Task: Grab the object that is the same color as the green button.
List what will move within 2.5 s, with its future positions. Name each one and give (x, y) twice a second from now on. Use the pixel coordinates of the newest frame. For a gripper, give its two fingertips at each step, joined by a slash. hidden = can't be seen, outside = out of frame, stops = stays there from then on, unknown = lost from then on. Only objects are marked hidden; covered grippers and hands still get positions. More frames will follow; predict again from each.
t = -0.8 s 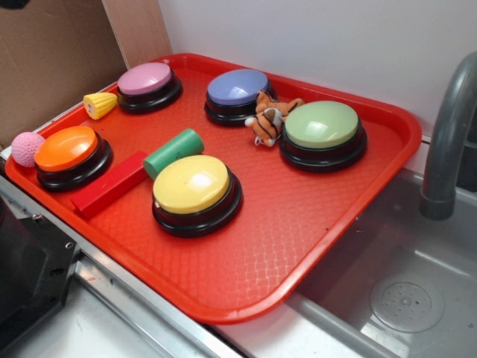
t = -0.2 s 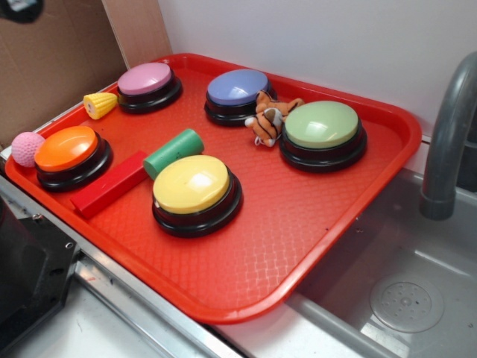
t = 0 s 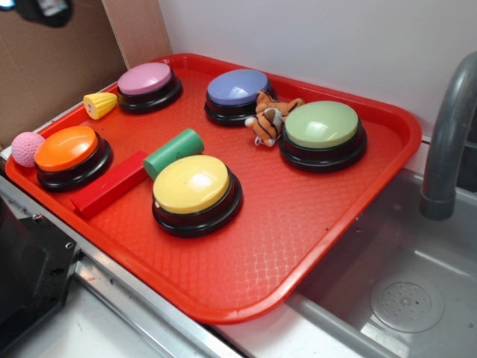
green cylinder block: (173, 154) (173, 154) (173, 154) (170, 153) (168, 155) (159, 151)
robot's right gripper: (22, 16)/(64, 28) (102, 62)/(150, 71) (142, 111)/(187, 122) (165, 144)/(207, 155) (172, 157)/(205, 163) (166, 131)/(199, 136)

